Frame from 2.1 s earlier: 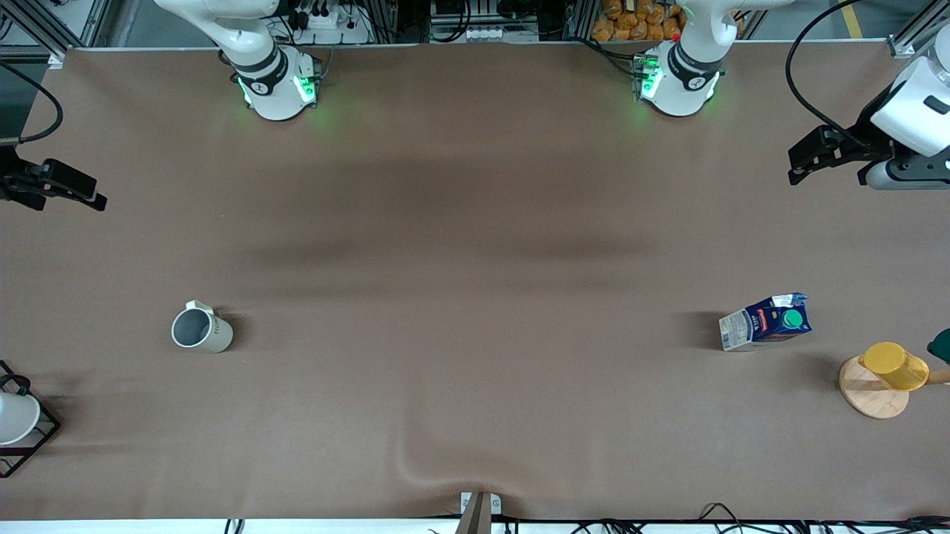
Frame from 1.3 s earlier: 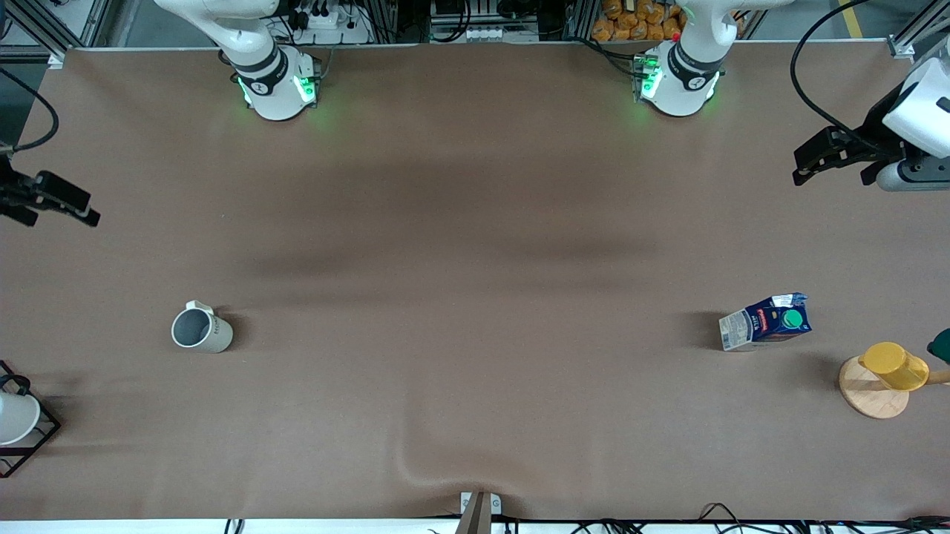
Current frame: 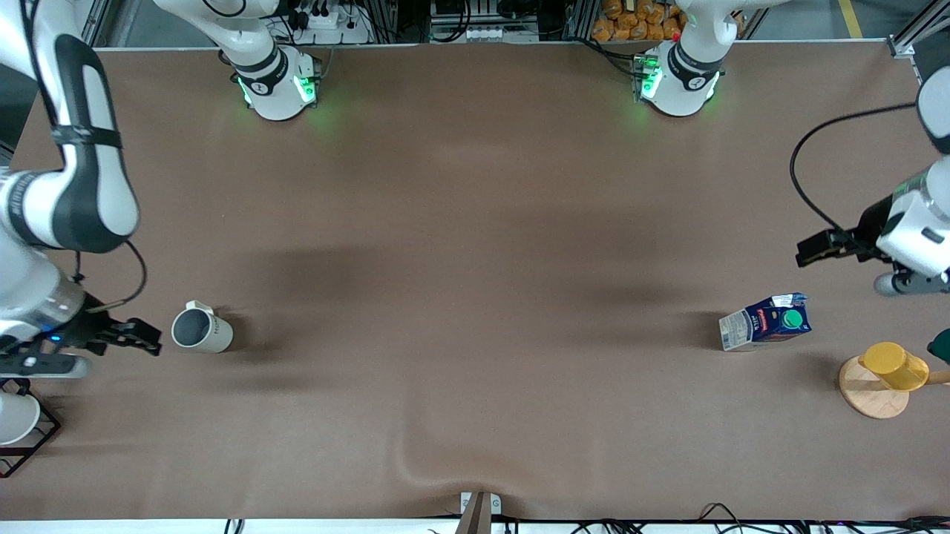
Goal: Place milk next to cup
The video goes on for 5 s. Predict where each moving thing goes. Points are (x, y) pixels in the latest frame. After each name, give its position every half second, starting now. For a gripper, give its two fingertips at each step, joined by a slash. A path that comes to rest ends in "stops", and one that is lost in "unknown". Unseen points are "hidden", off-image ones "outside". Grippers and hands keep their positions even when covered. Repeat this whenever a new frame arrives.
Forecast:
grey mug: (202, 328) (202, 328) (202, 328) (202, 328) (202, 328) (230, 330) (298, 317) (392, 283) (462, 267) (495, 271) (513, 264)
robot's left gripper: (800, 262)/(854, 257) (789, 298)/(838, 291) (807, 311)/(855, 303) (806, 319)/(852, 310) (813, 322)/(860, 313) (815, 326)/(862, 317) (800, 331)/(841, 318) (790, 331)/(829, 315) (770, 326)/(809, 310) (758, 323)/(798, 311) (751, 322)/(794, 313)
robot's right gripper: (103, 351)/(154, 351) (135, 339)/(179, 340) (125, 338)/(169, 327) (156, 336)/(176, 330) (171, 334)/(173, 333) (186, 339)/(188, 338) (266, 331)/(268, 330) (373, 291)/(375, 289) (461, 271)/(462, 269) (490, 273)/(490, 272) (505, 266)/(506, 264)

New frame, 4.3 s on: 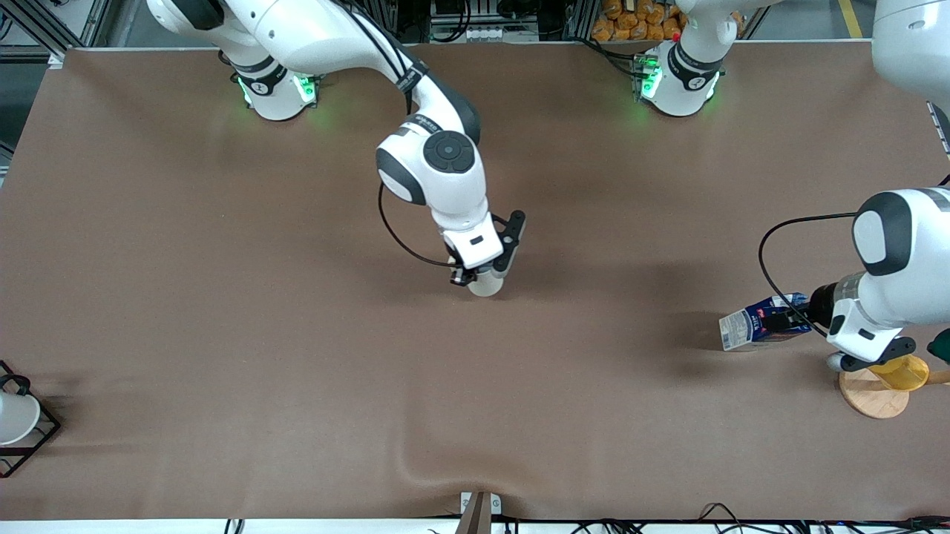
grey mug: (484, 274) (508, 266) (519, 263) (515, 269) stops
blue and white milk carton: (764, 322) (764, 322) (764, 322) (768, 318) (770, 307) (743, 290) (649, 250) (534, 215) (511, 209) (520, 215) (523, 220)
robot's left gripper: (765, 324)/(806, 310) (751, 322)/(794, 313) (755, 321)/(791, 314) (770, 318)/(794, 313) (777, 305)/(802, 299) (757, 295)/(782, 289) (650, 245)/(676, 237) (532, 203)/(557, 196) (501, 200)/(523, 193) (510, 206)/(531, 199) (511, 215)/(532, 209)
robot's right gripper: (472, 278)/(472, 277) (499, 269)/(500, 267) (509, 265)/(509, 264) (506, 266)/(508, 261) (483, 276)/(497, 246) (389, 286)/(423, 250) (205, 313)/(256, 287) (68, 280)/(127, 268) (38, 177)/(99, 176) (46, 182)/(104, 185) (54, 186)/(111, 188)

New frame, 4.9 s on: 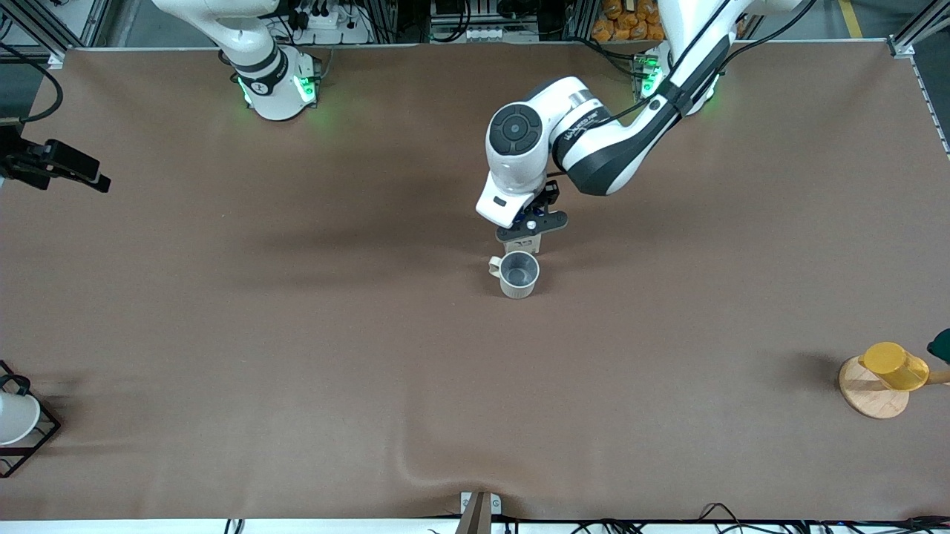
robot's left gripper: (510, 215)/(532, 209) (508, 216)/(530, 212) (511, 220)/(533, 216) (504, 224)/(539, 218) (499, 225)/(541, 217) (527, 208)/(576, 197) (648, 268)/(697, 252) (718, 287)/(769, 269) (764, 273)/(821, 265) (833, 219)/(894, 223) (811, 202)/(874, 211)
robot's right gripper: (50, 184)/(107, 186) (36, 187)/(95, 189) (30, 189)/(89, 192) (27, 192)/(86, 195) (21, 195)/(83, 191) (22, 193)/(85, 190) (30, 191)/(92, 190) stops

